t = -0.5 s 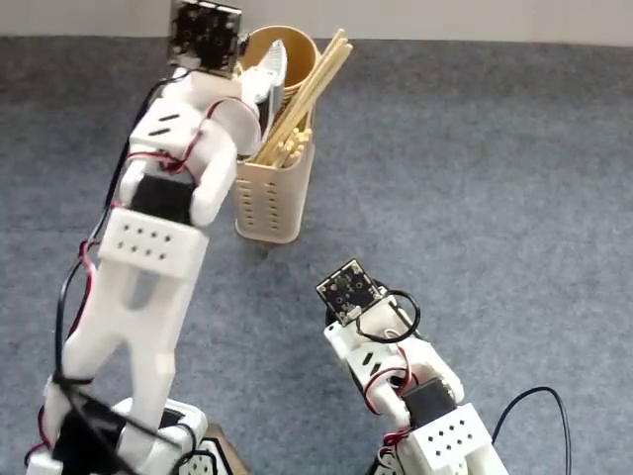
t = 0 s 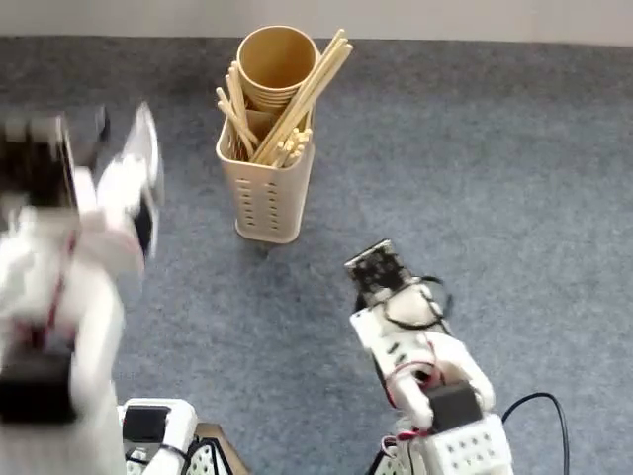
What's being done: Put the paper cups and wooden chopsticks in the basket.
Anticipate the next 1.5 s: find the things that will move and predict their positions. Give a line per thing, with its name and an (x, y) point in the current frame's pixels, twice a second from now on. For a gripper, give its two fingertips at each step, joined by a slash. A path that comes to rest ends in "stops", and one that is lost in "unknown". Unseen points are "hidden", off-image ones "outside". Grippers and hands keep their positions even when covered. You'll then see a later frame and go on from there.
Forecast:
left gripper: (144, 103)/(103, 109) (199, 263)/(170, 265) (195, 290)/(175, 291) (192, 317)/(179, 316)
right gripper: (377, 296)/(367, 300) (423, 315)/(412, 318) (422, 319)/(412, 322) (422, 324)/(412, 327)

